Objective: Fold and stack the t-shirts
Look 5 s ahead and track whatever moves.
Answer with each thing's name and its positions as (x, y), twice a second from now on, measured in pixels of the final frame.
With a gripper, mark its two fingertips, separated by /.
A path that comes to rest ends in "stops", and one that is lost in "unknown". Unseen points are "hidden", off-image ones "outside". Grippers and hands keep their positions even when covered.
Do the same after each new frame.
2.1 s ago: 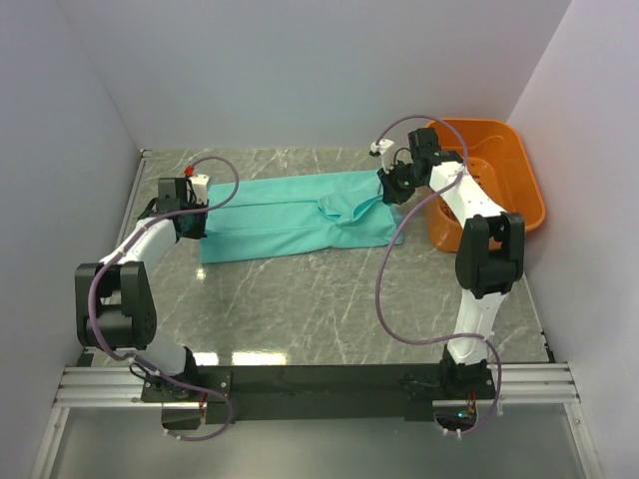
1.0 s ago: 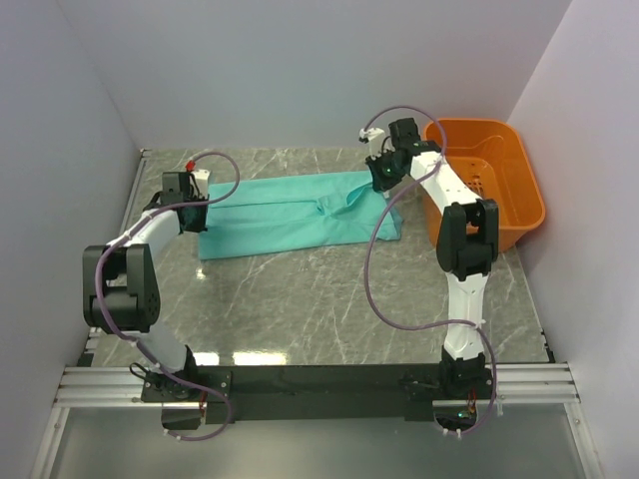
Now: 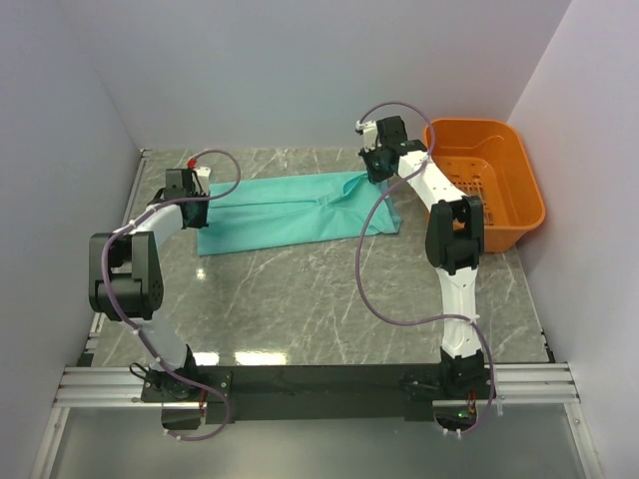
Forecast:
robot's left gripper: (201, 222)/(201, 222) (202, 220)/(202, 220) (180, 201)/(206, 203) (189, 205)/(216, 202) (203, 229)/(228, 225) (204, 260)/(226, 243) (205, 263)/(224, 243) (204, 262)/(222, 241) (204, 264)/(222, 243) (201, 259)/(217, 238) (198, 256)/(213, 235)
robot's right gripper: (370, 180)/(370, 180) (368, 179)/(368, 179) (361, 172)/(378, 166) (345, 198)/(347, 196) (334, 190)/(335, 189) (384, 205)/(393, 196) (391, 235)/(399, 225) (389, 224)/(394, 218) (389, 226)/(393, 222) (394, 226)/(394, 226) (396, 225)/(397, 224)

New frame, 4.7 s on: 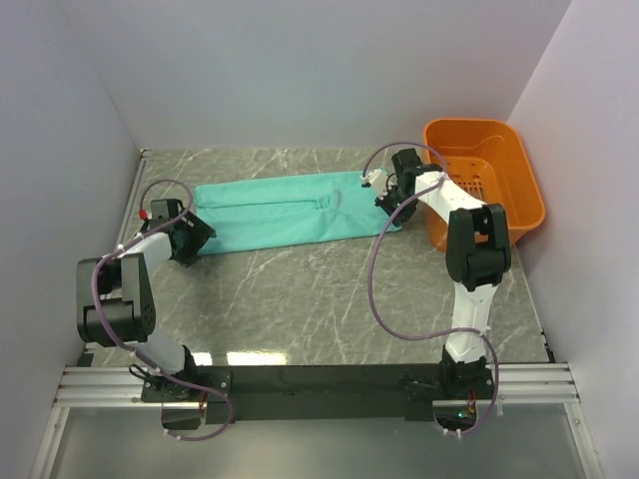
teal t-shirt: (297, 212) (297, 212) (297, 212) (297, 212) (297, 212) (293, 216) (280, 236) (276, 244) stops
robot's left gripper: (198, 257)/(214, 236) (196, 257)/(213, 234) (181, 220)/(202, 203) (191, 211)/(206, 200) (197, 201)/(203, 197) (197, 215)/(197, 215) (188, 274)/(188, 274) (157, 254)/(176, 229) (248, 177)/(272, 175) (272, 182)/(290, 183) (282, 187)/(296, 187)
robot's right gripper: (396, 225)/(396, 225) (396, 222)/(402, 214) (365, 231)/(370, 221) (356, 243)/(361, 233) (356, 242)/(361, 232) (358, 243)/(363, 233) (363, 240)/(369, 231) (362, 233)/(371, 225) (363, 237)/(371, 228) stops

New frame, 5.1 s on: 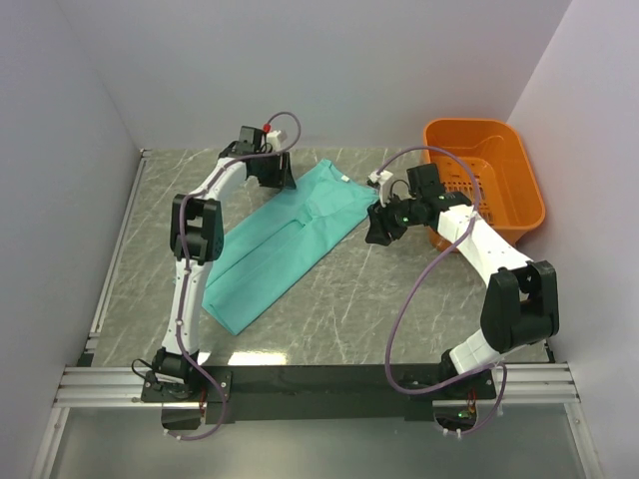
teal t-shirt: (274, 247) (274, 247) (262, 248) (237, 249) (237, 249) (237, 249) (243, 249) (259, 249) (280, 249) (303, 249) (303, 249)
robot's left gripper: (284, 188)/(296, 188) (290, 190)/(295, 190) (257, 190)/(257, 190) (204, 198)/(218, 185) (153, 188)/(180, 171) (162, 220)/(191, 205) (165, 226)/(193, 210) (173, 232)/(199, 216) (204, 234)/(226, 222) (242, 252)/(265, 247) (271, 294)/(296, 288)
robot's right gripper: (366, 240)/(374, 232) (367, 239)/(375, 231) (369, 239)/(376, 231) (347, 251)/(353, 242) (281, 256)/(293, 255) (271, 248)/(284, 252) (272, 255)/(277, 256) (294, 253)/(294, 253) (343, 238)/(346, 239) (355, 247)/(362, 241) (349, 321)/(349, 307)

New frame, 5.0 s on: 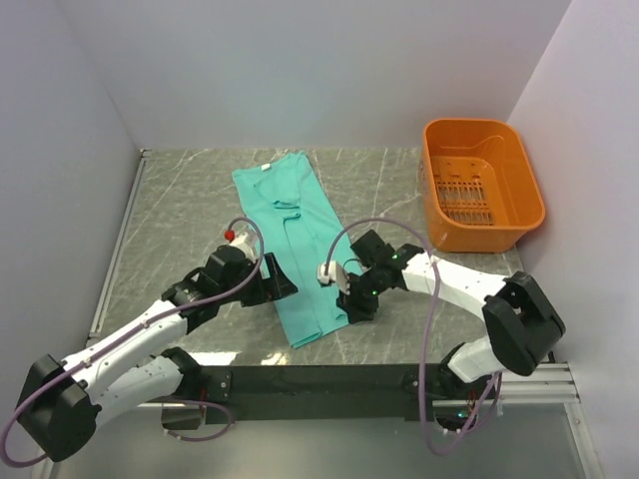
robot's left gripper: (271, 294)/(296, 288) (272, 306)/(296, 295) (266, 312)/(290, 300) (267, 313)/(290, 300) (267, 313)/(290, 300) (266, 307)/(291, 297) (271, 245)/(297, 270) (299, 319)/(301, 351) (301, 328)/(302, 354) (305, 335)/(305, 338) (301, 336)/(301, 338)
robot's right gripper: (349, 321)/(349, 307) (337, 313)/(337, 297) (337, 318)/(334, 304) (339, 312)/(339, 311) (339, 315)/(339, 315) (346, 323)/(342, 309) (371, 292)/(372, 266) (378, 326)/(370, 304) (377, 327)/(368, 305) stops

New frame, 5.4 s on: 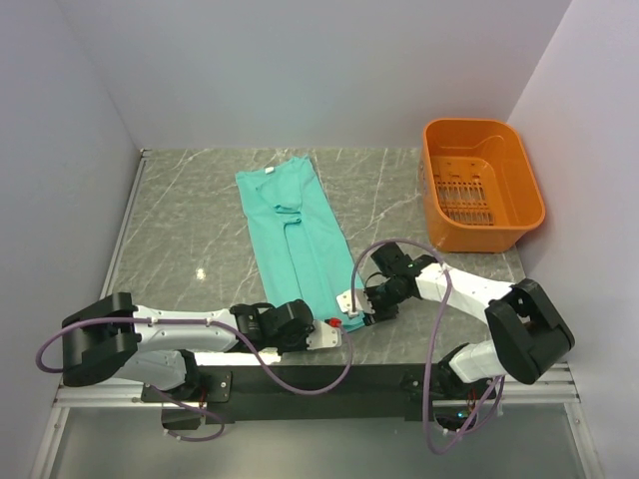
teal t-shirt: (301, 253) (301, 254) (301, 254) (301, 254) (300, 255) (300, 253) (300, 243) (299, 234) (299, 227) (299, 221) (296, 217)
robot's left gripper: (301, 337)/(301, 339) (301, 337)/(301, 337) (302, 338)/(302, 338) (302, 338)/(302, 338) (302, 338)/(302, 338) (301, 338)/(301, 338) (299, 303)/(299, 303) (282, 239)/(282, 239) (273, 229)/(273, 229) (272, 221)/(272, 221) (268, 208)/(272, 215)
robot's right gripper: (370, 322)/(364, 310) (365, 317)/(365, 317) (367, 324)/(360, 307) (362, 336)/(356, 320) (356, 319)/(355, 318) (357, 315)/(357, 315) (347, 282)/(347, 282) (328, 224)/(328, 224) (321, 209)/(321, 209) (321, 206)/(321, 206) (319, 196)/(323, 192)

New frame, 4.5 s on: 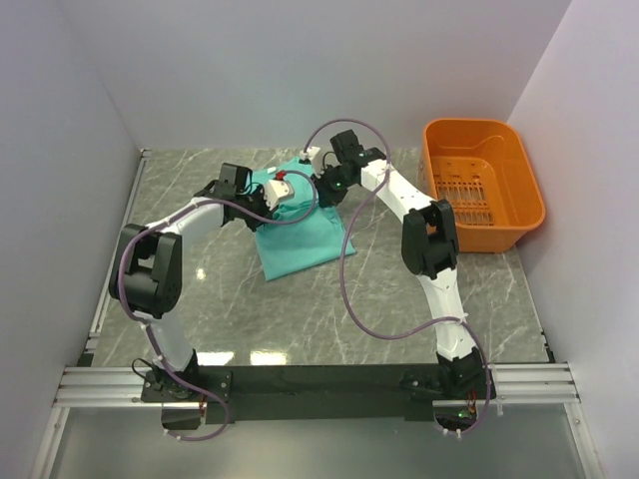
teal t-shirt: (299, 222) (296, 217) (295, 215) (295, 215) (294, 214) (293, 213) (295, 217) (302, 228) (309, 239) (313, 241) (316, 234)
robot's left gripper: (272, 220)/(272, 220) (265, 203)/(274, 216) (249, 172)/(271, 187) (270, 244)/(284, 266) (270, 257)/(283, 278) (271, 260)/(281, 275) (272, 265)/(272, 265) (278, 278)/(278, 278) (289, 287)/(289, 287) (289, 278)/(289, 278) (285, 246)/(285, 246)
robot's right gripper: (321, 206)/(321, 206) (318, 194)/(324, 189) (320, 204)/(326, 193) (350, 259)/(347, 244) (345, 254)/(341, 239) (343, 251)/(340, 237) (342, 246)/(341, 244) (349, 265)/(349, 265) (358, 280)/(358, 280) (358, 259)/(358, 259) (354, 235)/(354, 235)

